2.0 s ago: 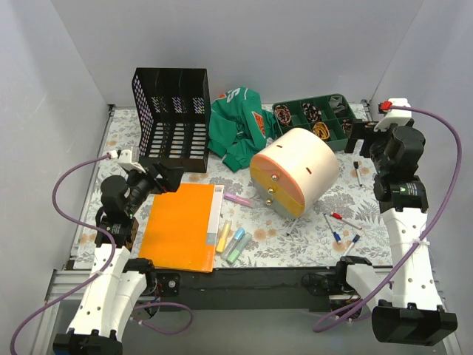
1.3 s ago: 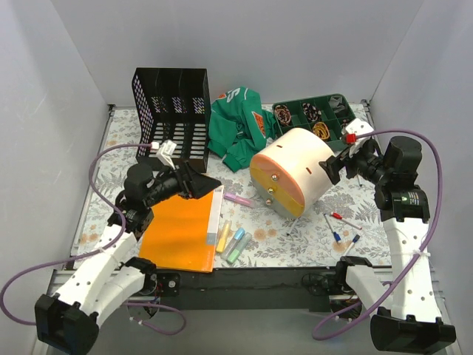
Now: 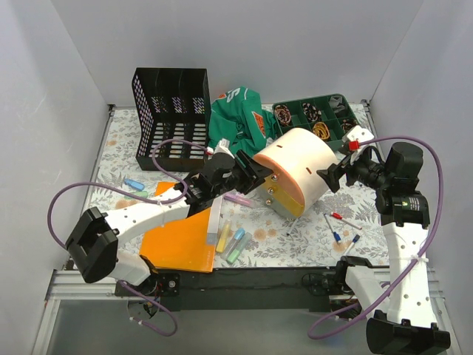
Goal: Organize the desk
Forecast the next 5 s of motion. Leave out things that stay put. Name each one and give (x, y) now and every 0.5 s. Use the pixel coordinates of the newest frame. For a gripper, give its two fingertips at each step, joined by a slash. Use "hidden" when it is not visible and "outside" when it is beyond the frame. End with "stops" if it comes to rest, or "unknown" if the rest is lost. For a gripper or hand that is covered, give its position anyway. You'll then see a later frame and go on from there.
robot's left gripper: (264, 179)/(272, 171) (270, 179)/(276, 172) (273, 178)/(278, 172) (273, 178)/(278, 173) (274, 178)/(278, 174) (264, 188)/(267, 185) (258, 195)/(261, 192) (248, 200)/(261, 191) (222, 195)/(242, 195) (161, 166)/(190, 164) (144, 167)/(172, 160)
robot's right gripper: (317, 170)/(338, 149) (318, 169)/(339, 149) (319, 169)/(339, 149) (319, 169)/(339, 149) (319, 169)/(340, 149) (319, 170)/(340, 149) (318, 170)/(338, 150) (316, 172)/(335, 150) (300, 168)/(312, 141) (244, 213)/(232, 184) (246, 256)/(234, 244)

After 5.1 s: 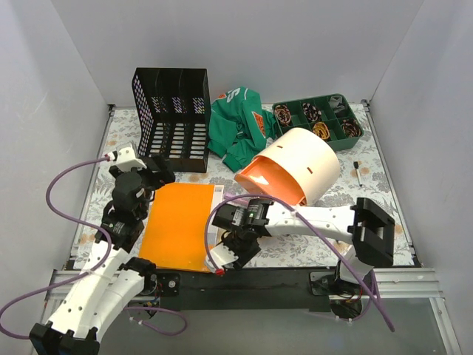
robot's left gripper: (140, 168)/(168, 160) (137, 167)/(164, 158) (136, 166)/(164, 158) (140, 167)/(168, 161) (143, 166)/(171, 161) (147, 167)/(175, 163) (177, 174)/(199, 174) (213, 211)/(231, 207) (217, 200)/(232, 186) (223, 200)/(236, 189) (227, 202)/(238, 193)
robot's right gripper: (245, 258)/(235, 248) (242, 258)/(234, 251) (240, 256)/(236, 251) (219, 239)/(214, 233) (254, 156)/(255, 147) (270, 169)/(272, 162) (277, 170)/(285, 155) (312, 158)/(327, 145) (318, 159)/(333, 147) (317, 165)/(332, 153) (317, 166)/(332, 154)

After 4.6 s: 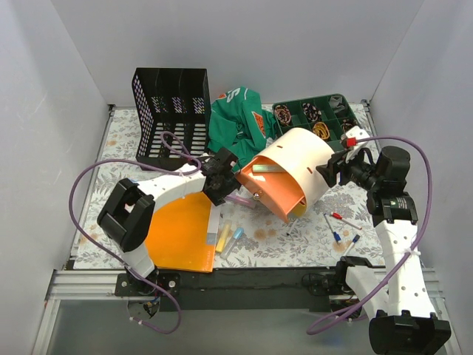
pink highlighter: (239, 200) (239, 200) (233, 199) (227, 198) (223, 179) (242, 162) (264, 167) (272, 177) stops
robot's left gripper: (224, 200)/(236, 189) (228, 202)/(239, 193) (228, 203)/(233, 199) (224, 194)/(228, 189) (209, 182)/(214, 176) (231, 147)/(235, 141) (259, 160)/(264, 155) (261, 169)/(275, 156) (236, 155)/(258, 138) (185, 168)/(214, 168) (148, 183)/(177, 176)
robot's right gripper: (317, 166)/(332, 155) (317, 166)/(332, 154) (318, 166)/(333, 154) (318, 166)/(333, 154) (318, 166)/(333, 154) (318, 166)/(334, 154) (318, 166)/(334, 154) (318, 166)/(334, 154) (307, 179)/(317, 160) (266, 203)/(259, 177) (238, 249)/(224, 235)

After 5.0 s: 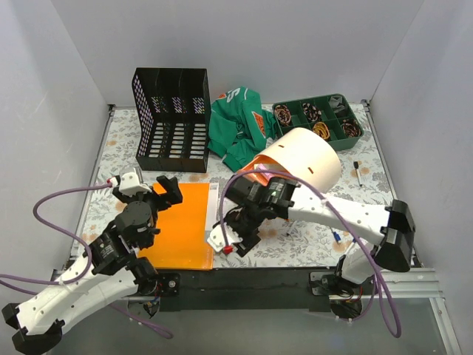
blue highlighter: hidden hidden hidden hidden hidden (255, 156) (273, 172) (275, 183) (276, 194) stops
robot's left gripper: (146, 184)/(175, 176) (136, 186)/(164, 176) (135, 185)/(163, 176) (135, 185)/(163, 176) (136, 185)/(164, 176) (140, 184)/(169, 176) (142, 184)/(171, 176) (164, 182)/(192, 181) (207, 213)/(230, 215) (217, 236)/(238, 238) (218, 233)/(237, 234)
robot's right gripper: (238, 251)/(224, 237) (238, 251)/(228, 240) (238, 252)/(230, 244) (237, 250)/(233, 246) (204, 204)/(200, 197) (250, 159)/(250, 151) (268, 173)/(270, 166) (278, 170)/(284, 154) (310, 157)/(321, 145) (331, 149)/(346, 142) (331, 150)/(346, 142)

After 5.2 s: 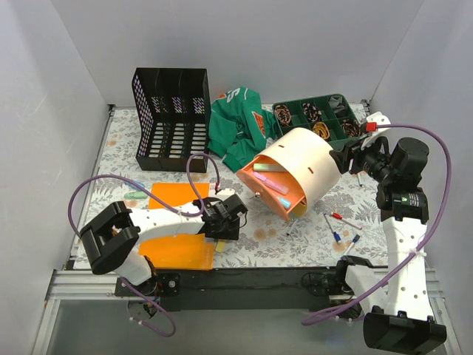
yellow highlighter: (223, 236) (223, 236) (224, 237) (237, 201) (258, 162) (264, 167) (268, 172) (271, 176) (270, 177) (268, 178) hidden
robot's left gripper: (218, 234)/(233, 235) (218, 235)/(225, 235) (220, 234)/(227, 235) (223, 219)/(230, 220) (254, 164)/(260, 169) (279, 166)/(281, 175) (274, 160)/(275, 168) (273, 158)/(275, 172) (246, 136)/(263, 168) (187, 173)/(214, 187) (178, 181)/(206, 191)
robot's right gripper: (331, 150)/(345, 143) (331, 150)/(345, 143) (330, 150)/(345, 143) (331, 150)/(345, 143) (331, 151)/(346, 143) (332, 152)/(346, 144) (332, 152)/(347, 144) (333, 152)/(347, 144) (318, 162)/(325, 152) (261, 173)/(261, 173) (252, 191)/(252, 191)

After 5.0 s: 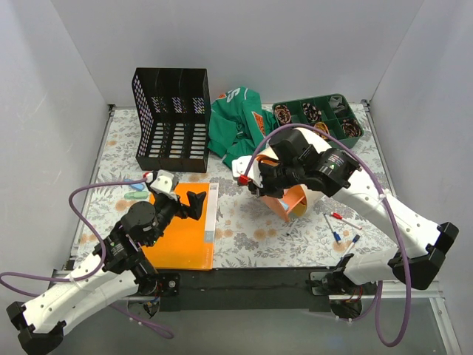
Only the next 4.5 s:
cream cylindrical drawer unit: (291, 174) (296, 172) (296, 172) (297, 172) (297, 172) (298, 172) (297, 172) (292, 176) (285, 184) (286, 184)
robot's left gripper: (178, 181)/(206, 191) (179, 182)/(207, 192) (189, 184)/(215, 196) (236, 200)/(256, 206) (262, 198)/(275, 196) (271, 193)/(280, 190) (276, 191)/(280, 190) (259, 204)/(263, 204) (251, 215)/(255, 215) (259, 210)/(262, 210)
robot's right gripper: (251, 192)/(251, 192) (269, 177)/(269, 177) (284, 170)/(284, 169) (300, 163)/(302, 158) (320, 160)/(335, 146) (321, 160)/(336, 145) (321, 160)/(335, 146) (321, 160)/(335, 146) (316, 167)/(328, 150) (296, 181)/(307, 161)

